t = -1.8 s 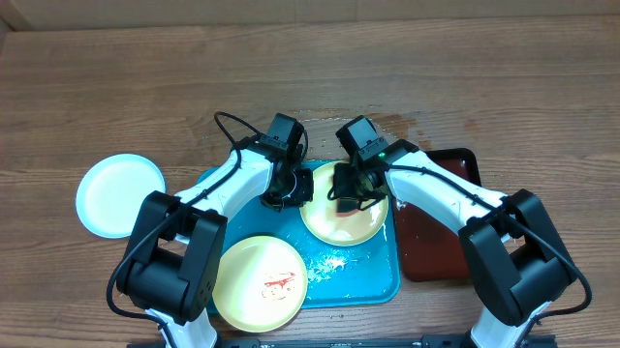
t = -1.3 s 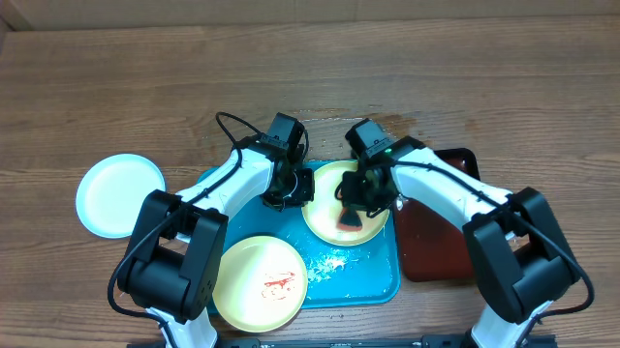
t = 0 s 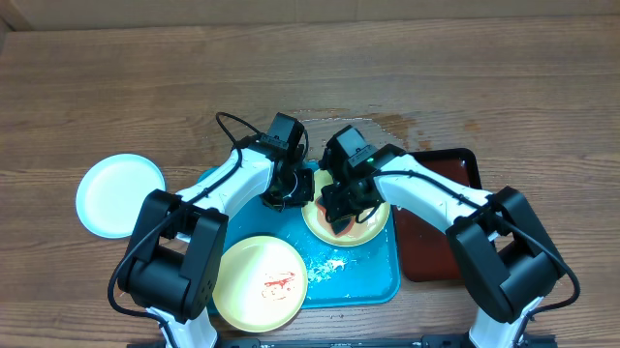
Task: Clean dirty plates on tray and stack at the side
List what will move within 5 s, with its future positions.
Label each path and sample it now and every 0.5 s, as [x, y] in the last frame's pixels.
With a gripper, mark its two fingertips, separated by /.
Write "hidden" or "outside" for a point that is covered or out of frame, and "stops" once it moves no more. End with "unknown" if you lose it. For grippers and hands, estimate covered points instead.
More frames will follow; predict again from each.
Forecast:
red and dark green sponge: [335, 217] [341, 200] [355, 197] [365, 208] [366, 219] [347, 212] [346, 205] [376, 202] [413, 200] [431, 210] [430, 221]
robot's right gripper: [335, 217]/[335, 217] [349, 191]/[349, 191] [369, 199]/[369, 199] [375, 208]/[375, 208] [372, 221]/[372, 221] [345, 214]/[345, 214] [352, 206]/[352, 206] [373, 192]/[373, 192] [433, 184]/[433, 184] [440, 203]/[440, 203] [425, 210]/[448, 219]

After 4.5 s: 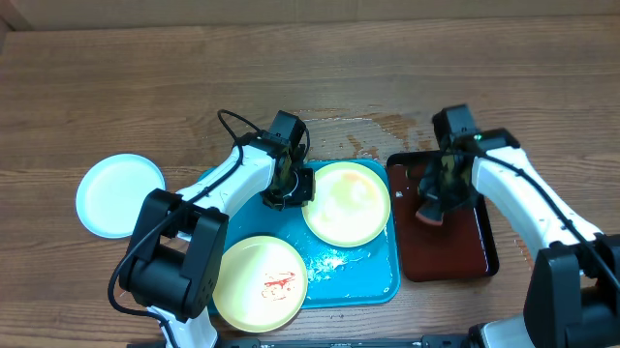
yellow plate: [346, 205] [346, 205] [346, 204] [352, 176] [356, 153] [401, 164] [429, 169] [426, 170] [432, 182] [439, 182] [440, 171]
robot's left gripper: [306, 203]/[306, 202] [306, 202]/[306, 202] [306, 202]/[306, 202] [309, 176]/[309, 176] [312, 151]/[312, 151] [357, 152]/[358, 152] [385, 147]/[385, 147] [382, 143]/[382, 143] [399, 156]/[399, 156] [410, 154]/[410, 155] [418, 148]/[418, 148]
robot's right gripper: [440, 203]/[440, 203] [425, 210]/[448, 219] [416, 184]/[462, 200] [424, 133]/[475, 149] [454, 116]/[507, 136] [496, 85]/[554, 109] [487, 80]/[544, 102] [514, 48]/[577, 70] [497, 43]/[563, 42] [498, 52]/[568, 31] [503, 64]/[577, 37]

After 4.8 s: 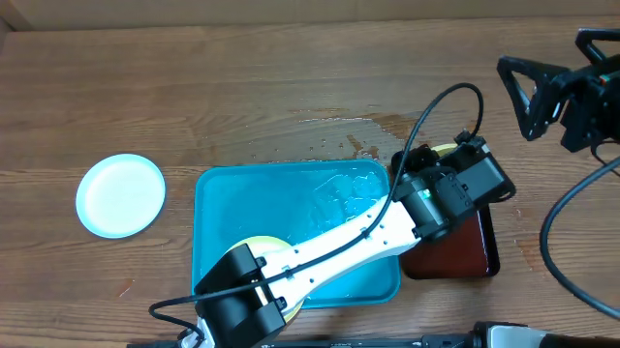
yellow plate: [441, 174] [438, 166] [435, 158] [434, 155] [434, 155] [434, 159] [437, 158] [398, 124] [318, 132] [232, 152] [145, 172]
robot's left gripper: [418, 154]/[419, 154] [420, 136]/[420, 137] [429, 134]/[429, 134] [428, 133]/[428, 133] [428, 133]/[428, 133] [428, 134]/[428, 134] [430, 139]/[430, 139] [360, 101]/[361, 101] [257, 83]/[257, 83] [190, 139]/[190, 138] [126, 211]/[126, 211]
robot's right gripper: [502, 61]/[575, 35] [503, 66]/[577, 38] [523, 53]/[601, 42] outside outside outside outside outside outside [569, 75]/[617, 117] [552, 88]/[599, 127]

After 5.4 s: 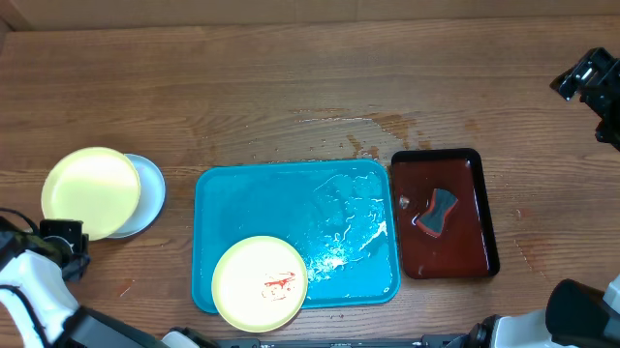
yellow plate: [91, 193] [117, 198] stops
yellow plate with red streaks: [260, 283] [260, 283] [260, 283] [260, 283] [260, 283] [259, 283] [257, 283] [255, 282] [259, 276] [275, 249] [272, 231]
robot's left gripper: [85, 238]/[85, 238] [103, 239]/[104, 232] [110, 214]/[117, 194] [210, 168]/[232, 164] [229, 215]/[253, 216] [231, 249]/[256, 248] [224, 259]/[252, 256] [230, 241]/[256, 240] [213, 251]/[240, 248] [235, 260]/[235, 260] [238, 248]/[239, 248]
robot's right gripper: [550, 89]/[597, 129] [550, 89]/[596, 128] [550, 88]/[596, 128] [550, 89]/[596, 128] [537, 106]/[583, 144] stops

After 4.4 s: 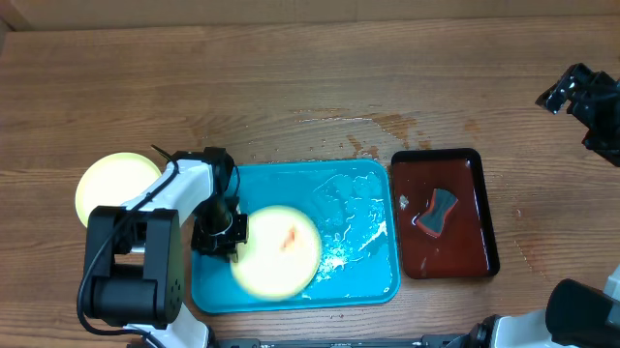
yellow plate with red streaks: [275, 252] [273, 234] [271, 217] [271, 206] [274, 206] [280, 206] [281, 206] [282, 206] [292, 207] stops
robot's left gripper: [232, 261]/[234, 261] [237, 255]/[238, 255] [227, 211]/[228, 211] [221, 230]/[248, 224] [227, 240]/[248, 229] [250, 232]/[250, 232] [239, 215]/[239, 215] [243, 202]/[243, 202] [249, 210]/[249, 210] stops
robot's right gripper: [536, 106]/[583, 142] [536, 106]/[583, 141] [536, 105]/[583, 140] [536, 105]/[584, 140] [537, 104]/[584, 139] [536, 104]/[584, 139] [522, 119]/[570, 151] [438, 195]/[480, 219] [438, 202]/[475, 225] [419, 216]/[447, 230] [417, 212]/[453, 229]

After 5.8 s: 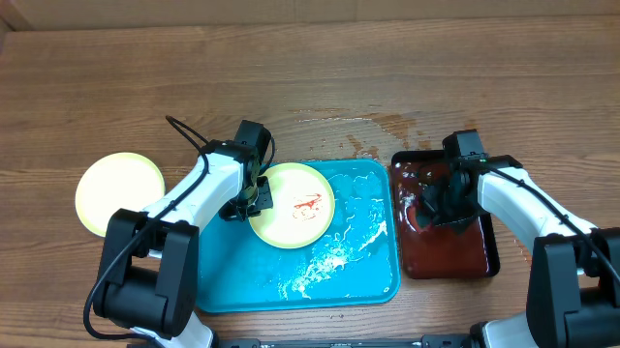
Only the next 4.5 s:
yellow plate with red streaks: [292, 206] [292, 206] [292, 206] [294, 206] [301, 208] [312, 214] [325, 217] [336, 219] stops
red and dark green sponge: [425, 211] [429, 202] [429, 207] [426, 217] [430, 213] [432, 201] [381, 203] [341, 208] [332, 207] [330, 213]
robot's left gripper: [248, 213]/[248, 213] [248, 213]/[249, 213] [249, 213]/[250, 213] [250, 213]/[250, 213] [262, 216]/[262, 216] [274, 221]/[275, 221] [291, 220]/[291, 220] [293, 218]/[293, 218] stops
robot's right gripper: [434, 222]/[434, 222] [444, 210]/[444, 210] [434, 208]/[434, 208] [430, 221]/[430, 221] [435, 210]/[435, 210] [444, 198]/[444, 198] [401, 196]/[402, 196] [348, 207]/[348, 207] [344, 210]/[344, 210] [342, 220]/[342, 220]

